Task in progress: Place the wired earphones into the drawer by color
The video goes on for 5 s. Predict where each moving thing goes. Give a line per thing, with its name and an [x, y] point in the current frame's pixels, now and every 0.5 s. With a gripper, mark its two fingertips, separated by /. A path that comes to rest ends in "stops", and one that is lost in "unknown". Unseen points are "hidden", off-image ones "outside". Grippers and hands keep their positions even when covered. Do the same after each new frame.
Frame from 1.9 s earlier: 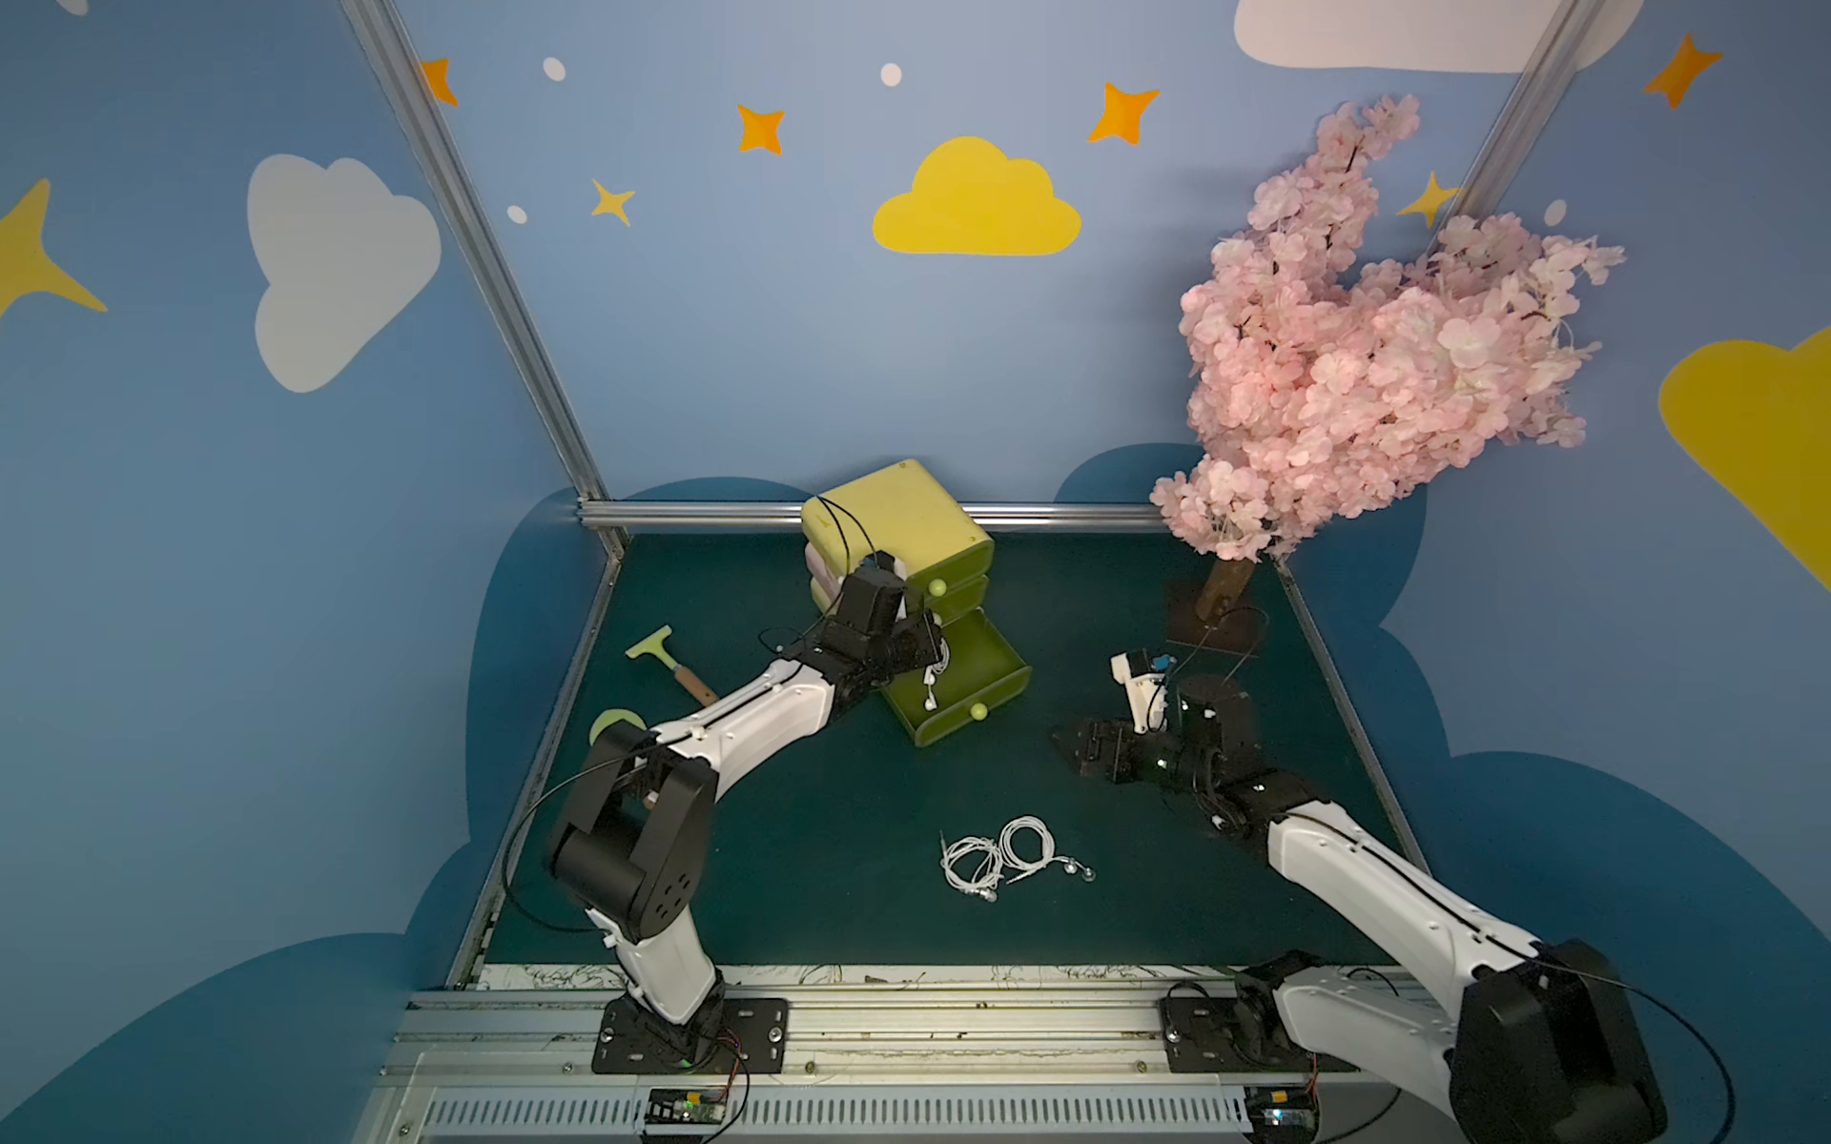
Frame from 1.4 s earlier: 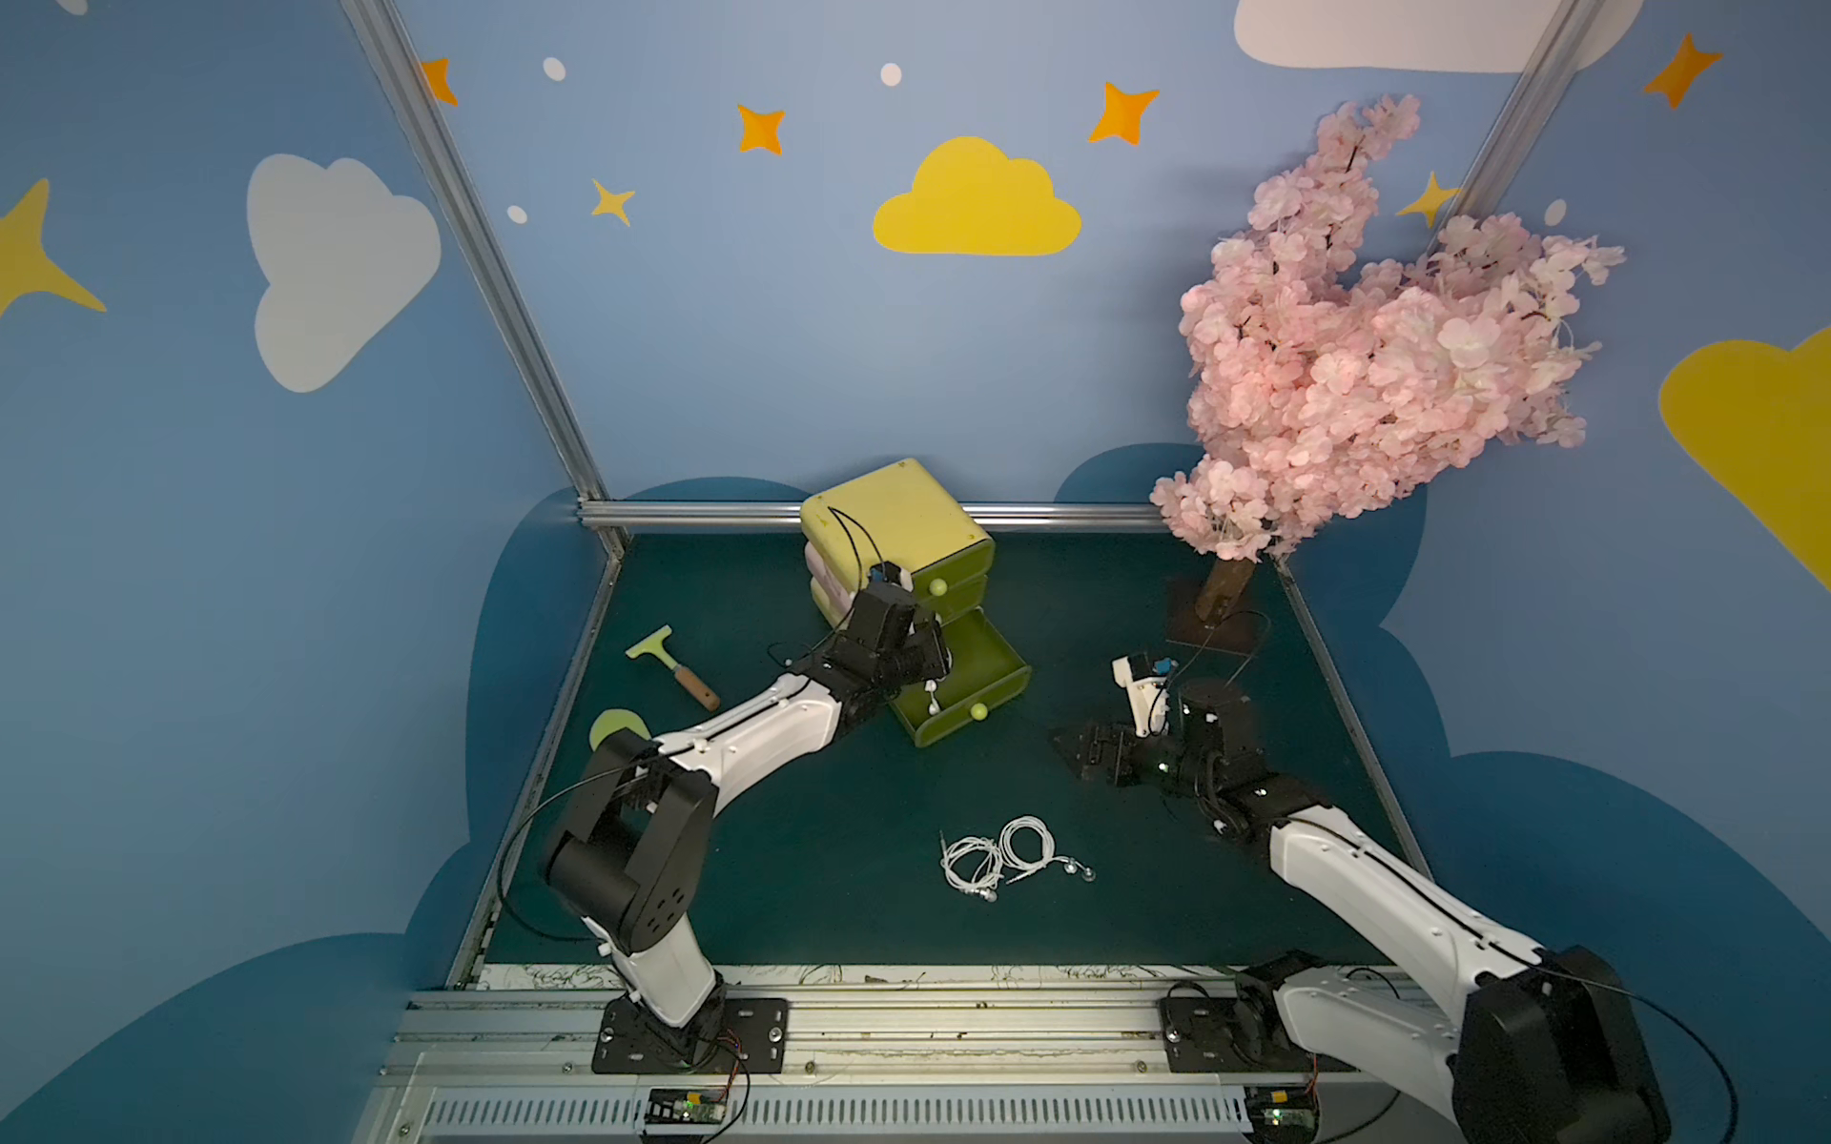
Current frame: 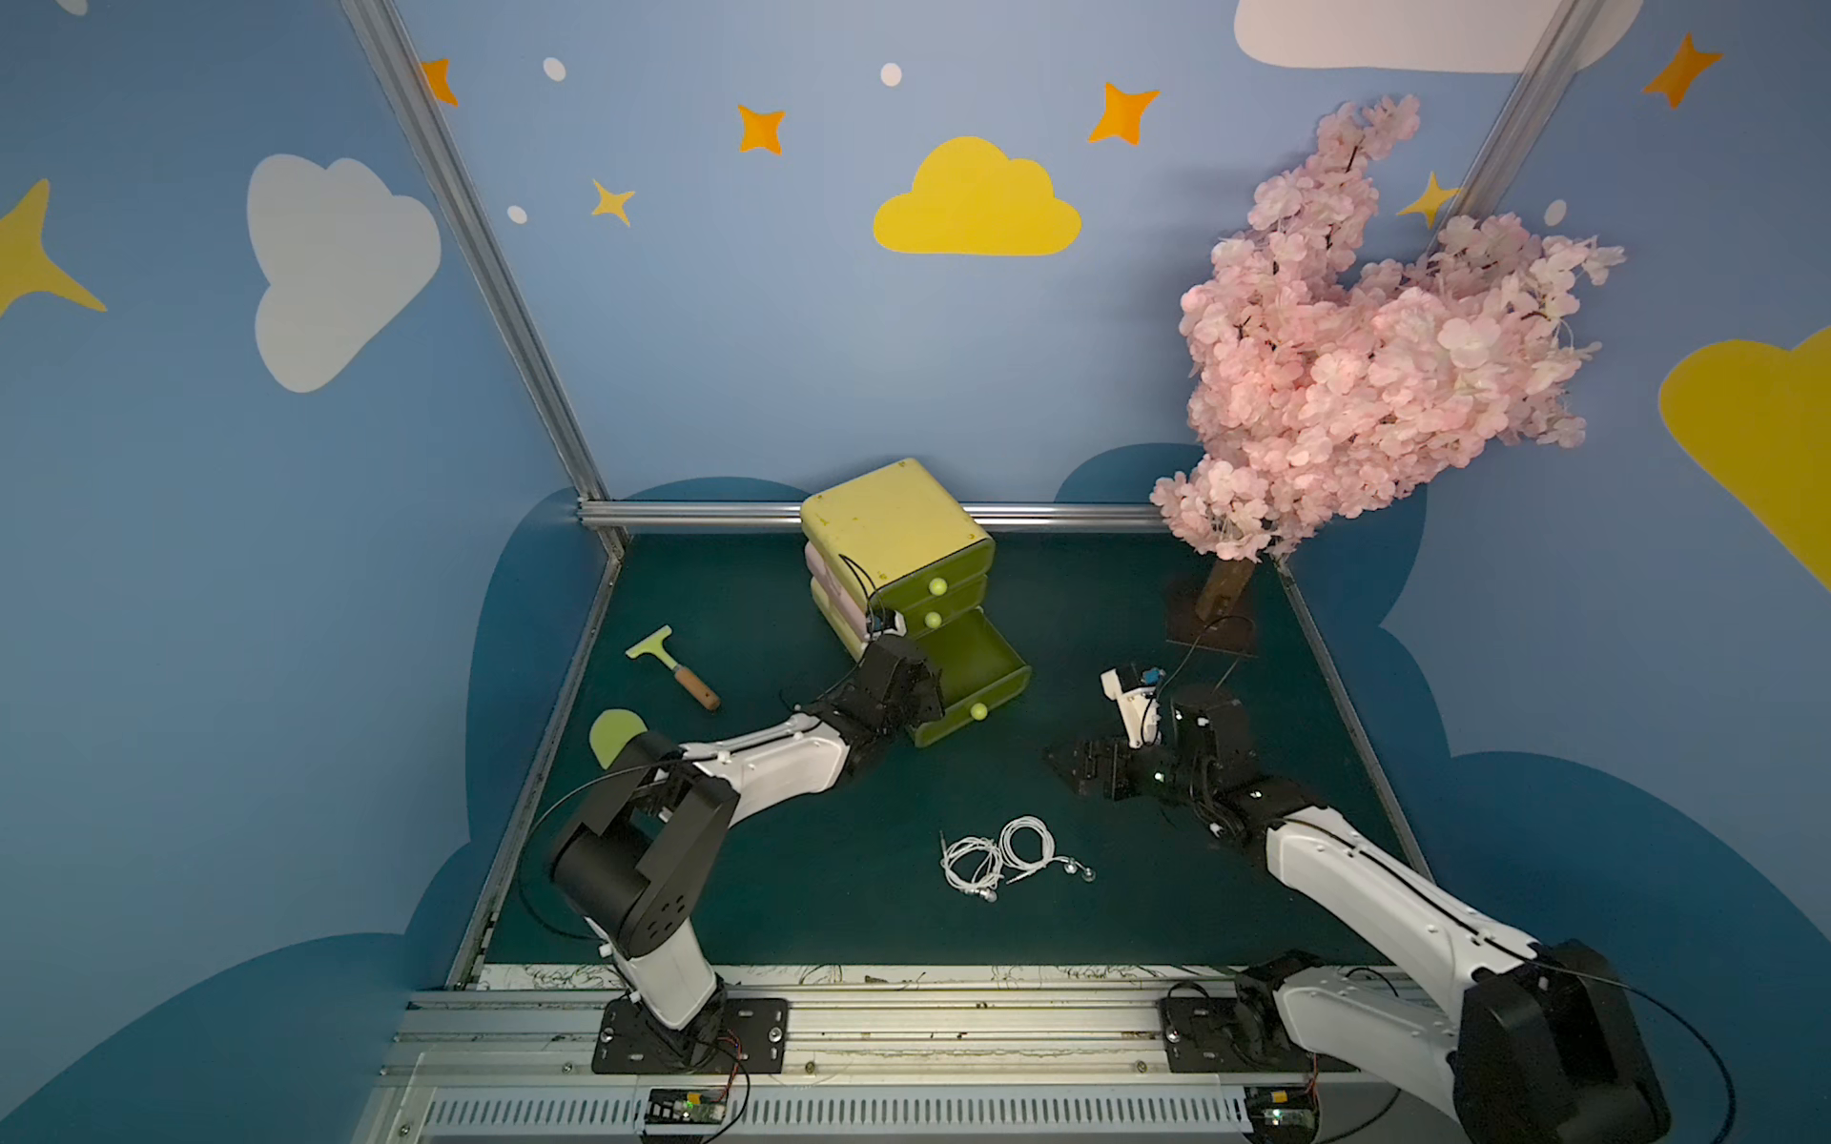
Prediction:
white wired earphones: [1033, 849] [1033, 849] [1033, 849] [1033, 849] [1034, 850] [1038, 851] [1041, 852] [1036, 815] [1010, 727] [976, 674] [954, 648]
left gripper: [918, 689]/[941, 706] [902, 699]/[925, 727] [881, 718]/[903, 756] [852, 757]/[868, 798] [846, 765]/[861, 807] stops
right gripper: [1047, 752]/[1064, 786] [1044, 793]/[1056, 829] [1039, 828]/[1049, 864] [1032, 832]/[1046, 863] [1031, 834]/[1044, 859] [1033, 837]/[1043, 854] [1036, 841]/[1041, 849] [1033, 801]/[1036, 809] [1016, 712]/[1019, 721] [984, 666]/[987, 674] [962, 645]/[965, 654]

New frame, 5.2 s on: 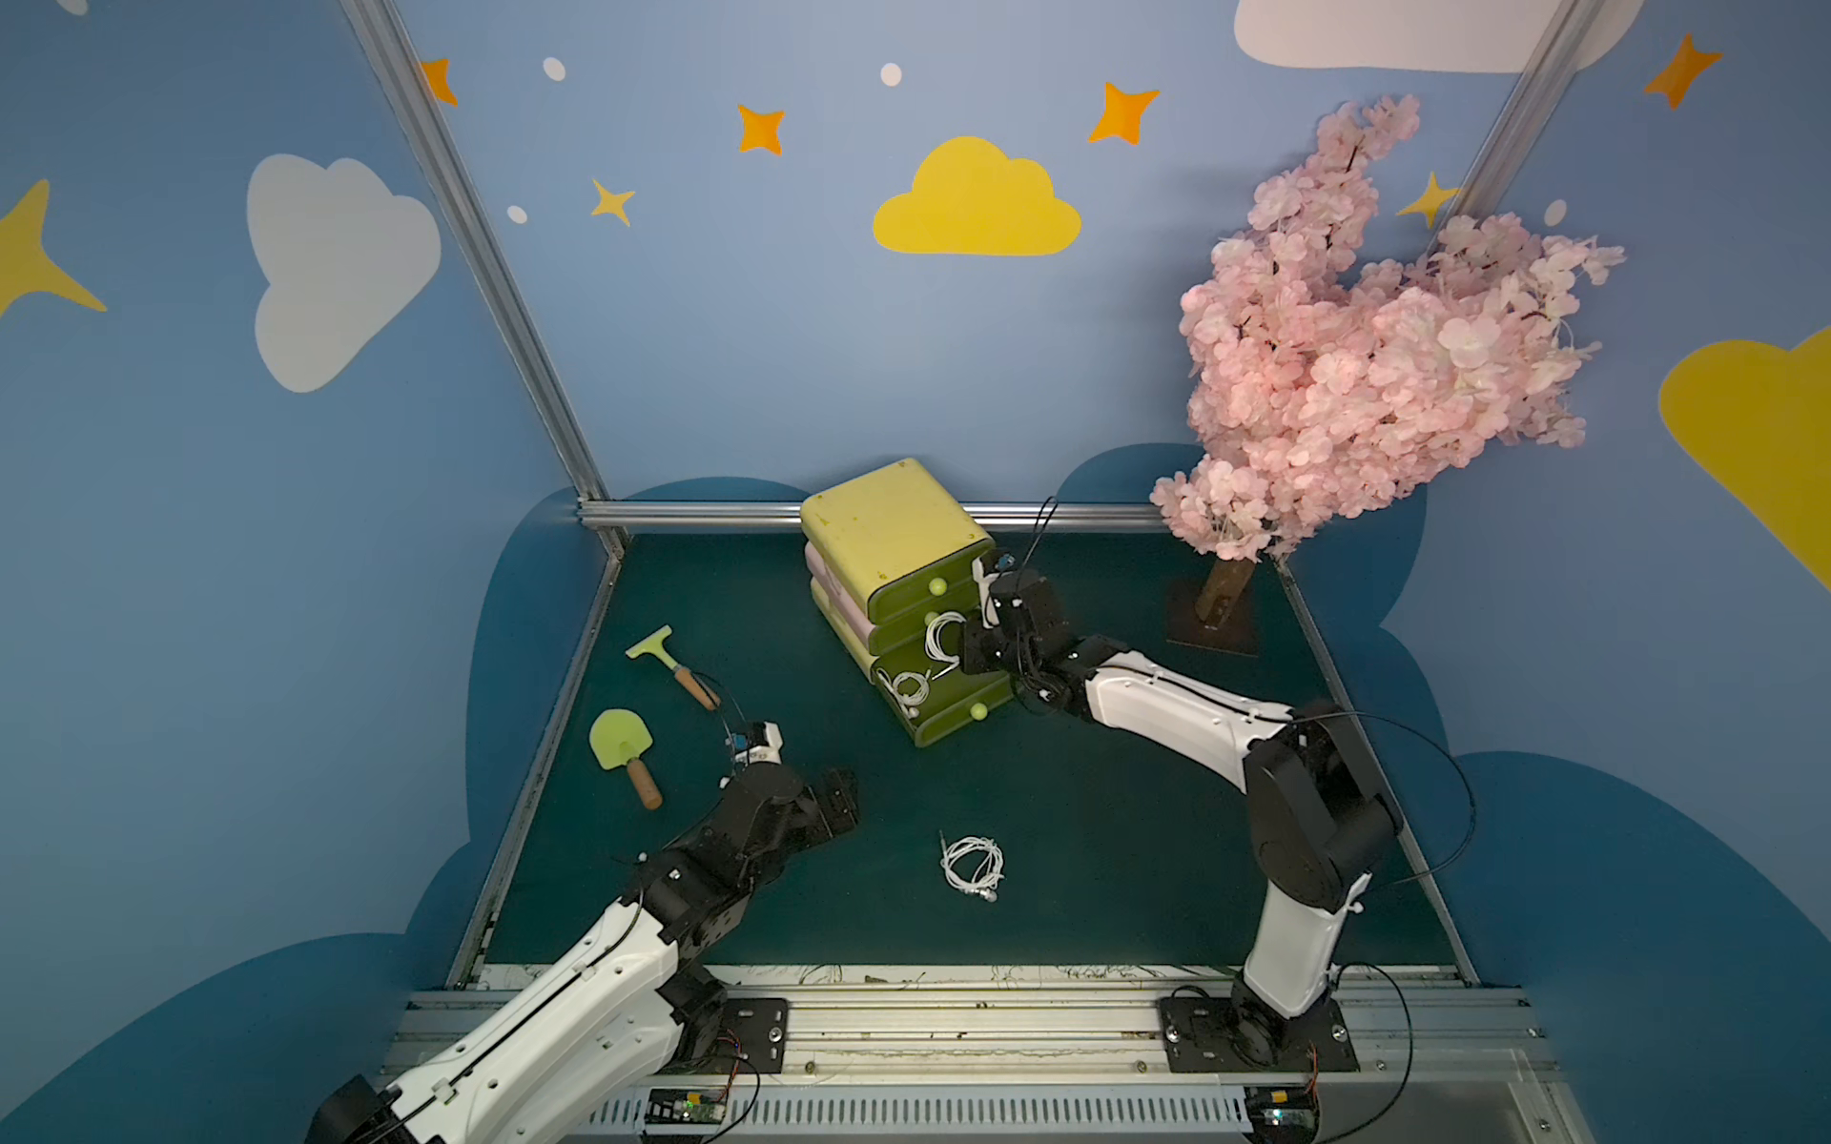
white wired earphones: [973, 867] [973, 867] [973, 867] [973, 867] [973, 867] [973, 867] [973, 867] [974, 869] [974, 870] [965, 819] [946, 732]
left gripper: [844, 775]/[861, 818] [850, 780]/[864, 821] [864, 789]/[875, 829] [910, 804]/[915, 844] [937, 818]/[939, 858] [965, 832]/[962, 872] [982, 844]/[977, 880] [983, 854]/[978, 876] [977, 856]/[976, 867] [962, 805]/[964, 817] [940, 725]/[945, 735]
right gripper: [956, 641]/[958, 649] [957, 649]/[960, 657] [959, 654]/[962, 668] [961, 649]/[967, 678] [1002, 672]/[1005, 704] [1043, 695]/[1044, 731] [1071, 710]/[1071, 749] stops

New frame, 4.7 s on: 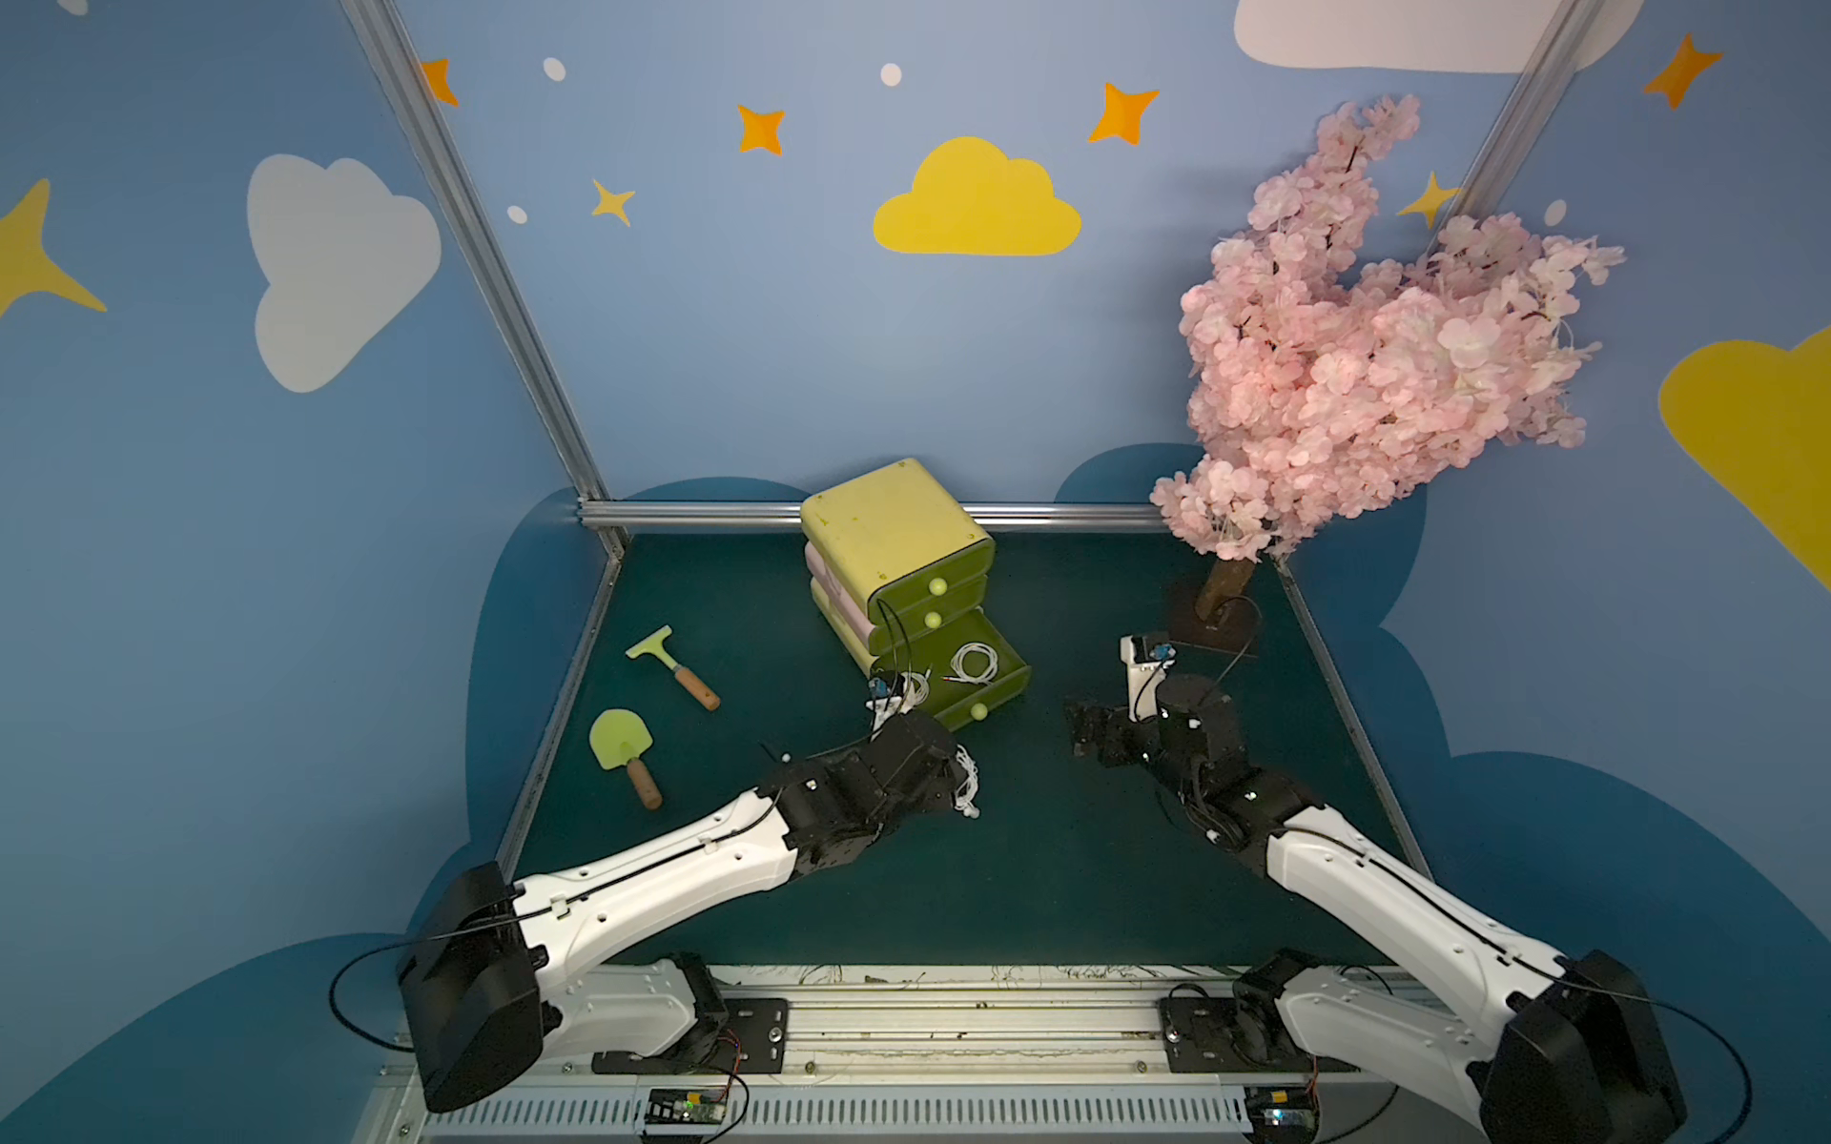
white wired earphones: [958, 778] [935, 692] [928, 659] [928, 664] [930, 672] hidden hidden [933, 675] stops
left gripper: [953, 766]/[956, 778] [930, 689]/[935, 698] [925, 667]/[933, 673] [929, 671]/[937, 679] [933, 676]/[944, 687] [935, 670]/[956, 689] [904, 647]/[925, 678] [852, 618]/[869, 652] [839, 573]/[859, 604] [853, 546]/[870, 575] [855, 546]/[873, 578]
right gripper: [1073, 709]/[1076, 749] [1070, 709]/[1073, 749] [1070, 709]/[1073, 749] [1068, 711]/[1073, 751] [1065, 713]/[1072, 753] [1057, 717]/[1068, 757] [1022, 719]/[1038, 757] [989, 715]/[1007, 749] [984, 712]/[1001, 743] [981, 709]/[998, 740] [973, 705]/[990, 733]

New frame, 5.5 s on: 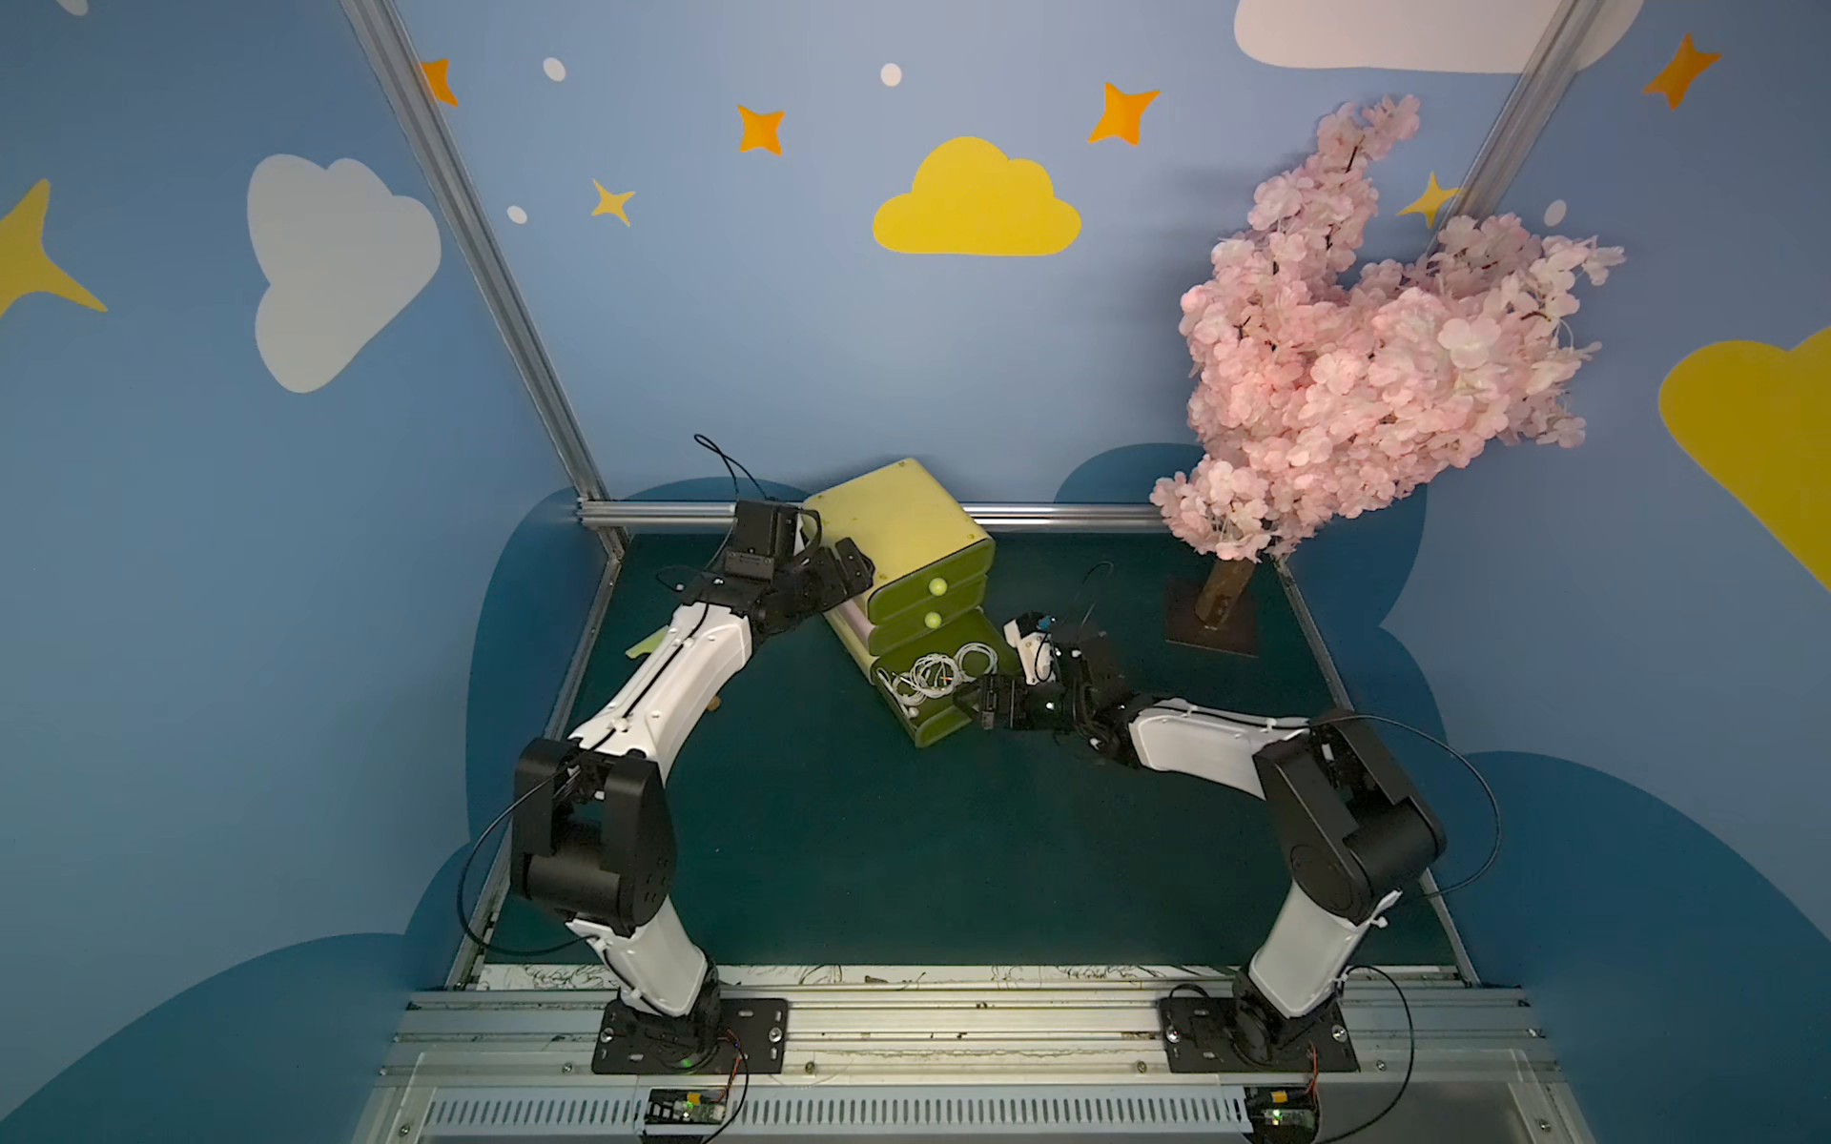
white wired earphones: [907, 689] [901, 682] [890, 664] [884, 655] hidden hidden hidden hidden hidden hidden hidden
white wired earphones: [973, 664] [966, 657] [953, 641] [941, 629] hidden hidden hidden hidden hidden hidden hidden
white wired earphones: [933, 675] [926, 668] [915, 652] [907, 643] hidden hidden hidden hidden hidden hidden hidden
green drawer with round knob: [950, 675] [943, 668] [927, 649] [911, 631] [906, 622] stops
left gripper: [855, 546]/[873, 578] [855, 549]/[873, 581] [855, 549]/[873, 581] [855, 549]/[873, 581] [849, 550]/[867, 583] [836, 551]/[855, 587] [823, 552]/[843, 591] [804, 658]/[816, 700] [789, 713]/[792, 755] stops
right gripper: [958, 695]/[976, 721] [946, 688]/[963, 711] [930, 666]/[947, 692] [910, 655]/[930, 681] [917, 656]/[933, 682] [944, 663]/[953, 692] [972, 671]/[973, 702] [1022, 675]/[1030, 710] [1086, 692]/[1088, 729] [1133, 707]/[1129, 743] [1157, 689]/[1148, 724]

